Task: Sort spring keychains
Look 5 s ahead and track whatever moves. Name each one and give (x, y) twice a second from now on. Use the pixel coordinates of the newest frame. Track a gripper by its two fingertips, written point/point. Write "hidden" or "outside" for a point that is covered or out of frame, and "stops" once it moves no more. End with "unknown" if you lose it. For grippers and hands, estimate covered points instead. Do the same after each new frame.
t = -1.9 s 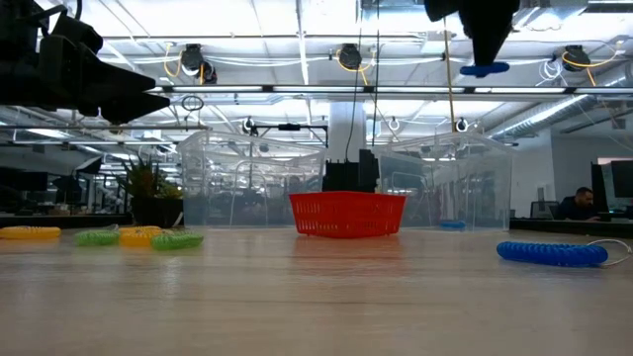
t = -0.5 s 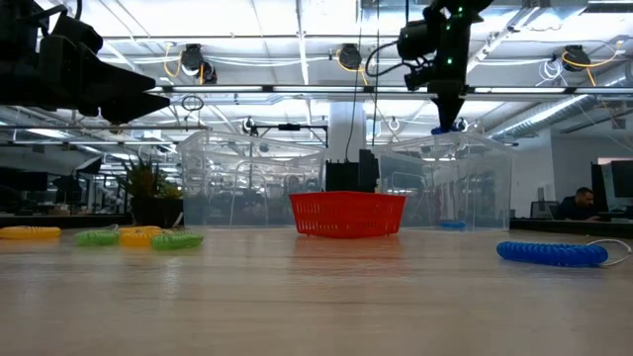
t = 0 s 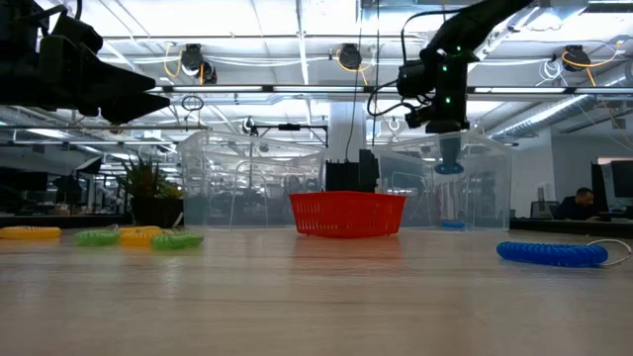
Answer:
blue spring keychain: (449, 169) (451, 196) (447, 211) (446, 224) stops
robot's right gripper: (454, 175)/(454, 175) (456, 200)/(456, 200) (450, 215)/(451, 215) (448, 216)/(453, 214) (443, 181)/(451, 177) (442, 151)/(454, 147) (484, 112)/(489, 117) (550, 81)/(547, 100) outside outside outside

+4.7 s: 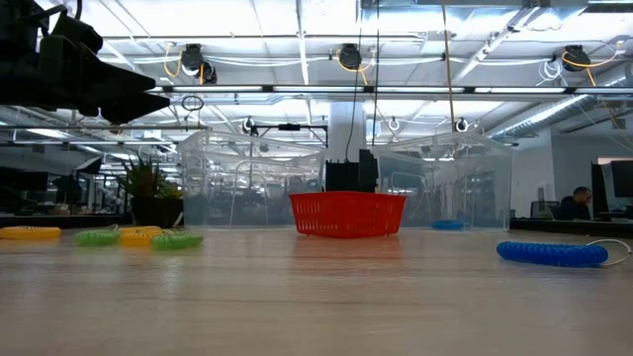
blue spring keychain: hidden hidden hidden hidden hidden hidden hidden hidden (445, 112) (435, 131) (435, 153)
robot's right gripper: outside outside outside outside outside outside (609, 134)/(609, 134) (487, 106)/(487, 106) (430, 119)/(430, 119) (430, 131)/(430, 131) (429, 152)/(429, 152)

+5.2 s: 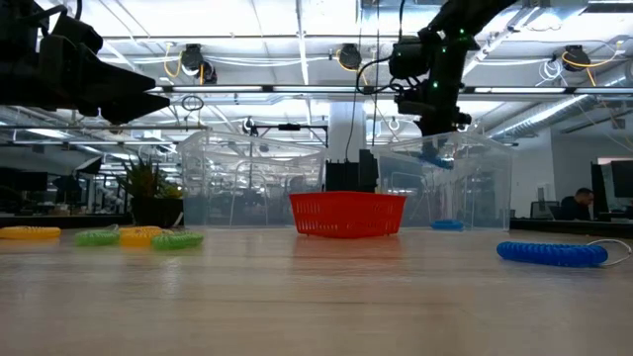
blue spring keychain: (435, 161) (436, 193) (427, 200) (425, 223) stops
robot's right gripper: (433, 165)/(433, 165) (433, 195)/(433, 195) (423, 194)/(433, 195) (418, 183)/(433, 184) (424, 130)/(435, 136) (443, 61)/(440, 81) outside/(468, 39) outside/(499, 38) (576, 10)/(509, 61) (592, 72)/(534, 109) (603, 174)/(541, 182)

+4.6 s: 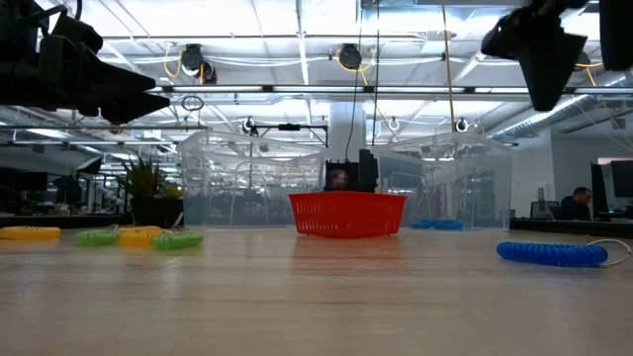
blue spring keychain with metal ring: (556, 254) (555, 254) (554, 254) (553, 254) (546, 249) (501, 196) (476, 123) (472, 95) (449, 94) (447, 100) (436, 106)
robot's right gripper: (599, 93)/(541, 125) (591, 195)/(533, 196) (590, 272)/(530, 252) (570, 293)/(525, 269) (542, 284)/(540, 283) (506, 196)/(506, 196) (491, 124)/(490, 124) (472, 87)/(472, 87) (454, 96)/(454, 96) (450, 97)/(450, 97) (442, 106)/(442, 106)

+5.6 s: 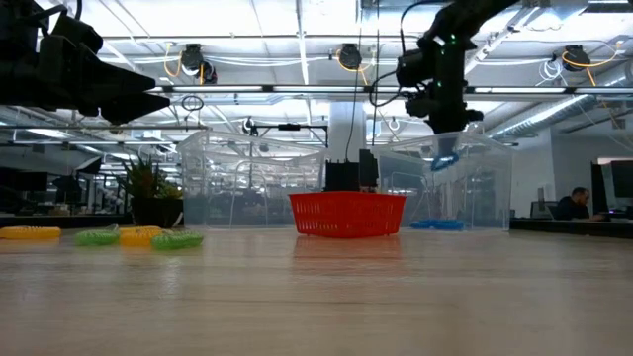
blue spring keychain with metal ring: (445, 161) (449, 193) (448, 203) (448, 213) (447, 220) stops
robot's right gripper: (452, 161)/(452, 161) (457, 192)/(457, 192) (451, 210)/(453, 210) (435, 177)/(446, 178) (427, 110)/(433, 117) (473, 64)/(461, 88) (563, 85)/(539, 111) outside outside outside outside

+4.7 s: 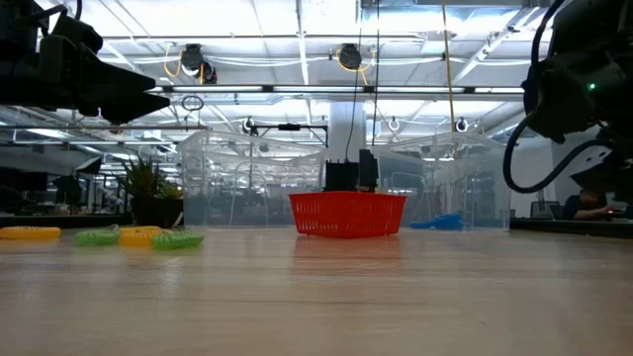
yellow spring keychain: hidden hidden (507, 228) (433, 208) (335, 158) (294, 101) (290, 82) (297, 81) (279, 123) (282, 151) (281, 150)
robot's right gripper: outside outside (584, 250)/(584, 250) (410, 208)/(410, 208) (330, 166)/(330, 166) (284, 93)/(284, 93) (287, 79)/(287, 79) (295, 82)/(295, 82) (279, 123)/(279, 123) (281, 151)/(282, 151) (276, 143)/(284, 148)

